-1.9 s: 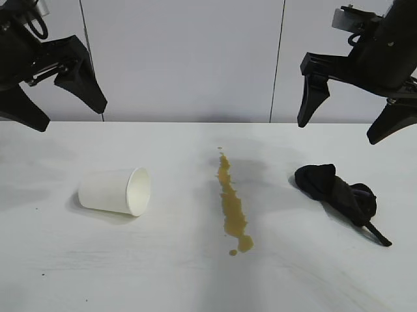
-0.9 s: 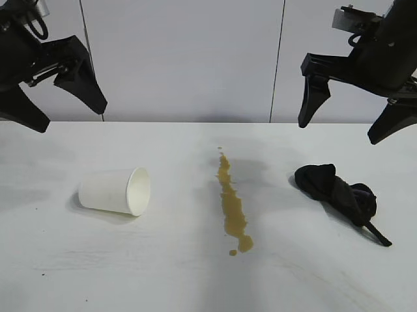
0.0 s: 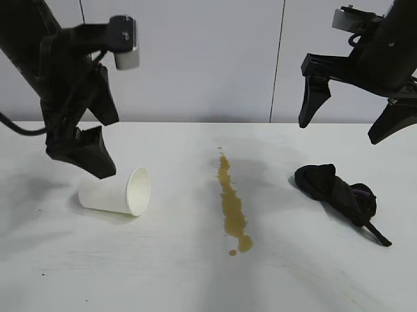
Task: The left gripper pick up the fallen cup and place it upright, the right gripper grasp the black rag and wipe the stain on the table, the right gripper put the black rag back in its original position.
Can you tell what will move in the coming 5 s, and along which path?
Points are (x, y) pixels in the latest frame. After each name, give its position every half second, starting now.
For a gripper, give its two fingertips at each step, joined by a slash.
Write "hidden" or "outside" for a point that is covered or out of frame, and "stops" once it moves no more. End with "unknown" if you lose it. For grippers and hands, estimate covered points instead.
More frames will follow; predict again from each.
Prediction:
white paper cup: (115, 192) (115, 192) (115, 192) (114, 195) (127, 178) (128, 124) (123, 148) (119, 176) (115, 186) stops
robot's left gripper: (116, 143)/(111, 177) (125, 169)/(118, 203) (131, 183)/(124, 219) (129, 200)/(121, 232) (136, 196)/(133, 219) (151, 112)/(153, 126) (132, 143)/(134, 155) (133, 172)/(135, 189) (128, 137)/(135, 147) (75, 124)/(109, 115) (85, 107)/(121, 94)
robot's right gripper: (318, 133)/(363, 143) (318, 133)/(363, 143) (318, 133)/(363, 143) (318, 133)/(363, 143) (319, 133)/(363, 143) (319, 133)/(363, 143) (319, 133)/(363, 142) (319, 133)/(363, 142) (318, 133)/(362, 142) (314, 127)/(357, 138) (332, 156)/(375, 159)

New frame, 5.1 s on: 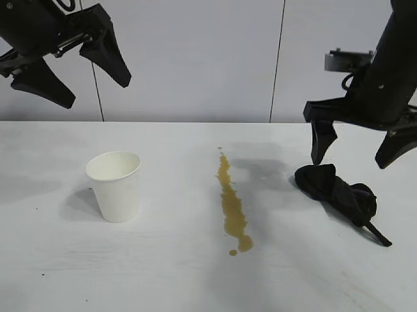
black rag: (339, 196) (341, 195) (293, 150) (224, 146) (216, 151) (219, 163) (225, 178) (252, 215) (227, 235) (233, 215) (229, 207)
robot's right gripper: (330, 170)/(370, 172) (347, 209)/(355, 209) (295, 154)/(300, 155) (224, 154)/(228, 154) (215, 161)/(219, 161) (221, 171)/(225, 170) (226, 186)/(230, 185) (254, 223)/(258, 223) (226, 240)/(231, 240) (236, 214)/(241, 214) (226, 216)/(231, 216)

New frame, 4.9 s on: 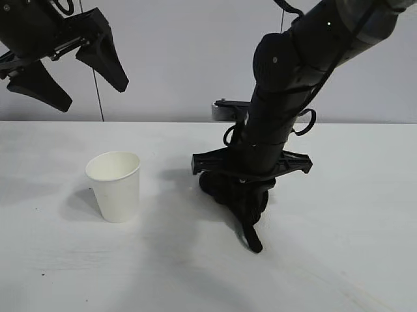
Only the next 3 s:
black rag: (237, 200) (239, 213) (273, 209) (300, 206) stops
robot's left gripper: (84, 110)/(121, 96) (84, 110)/(120, 96) (84, 110)/(120, 97) (87, 110)/(124, 95) (93, 107)/(130, 89) stops
robot's right gripper: (235, 206)/(240, 206) (227, 235)/(232, 235) (290, 235)/(296, 235) (287, 169)/(327, 172) (266, 126)/(304, 138) (270, 120)/(308, 132) (270, 120)/(308, 131)

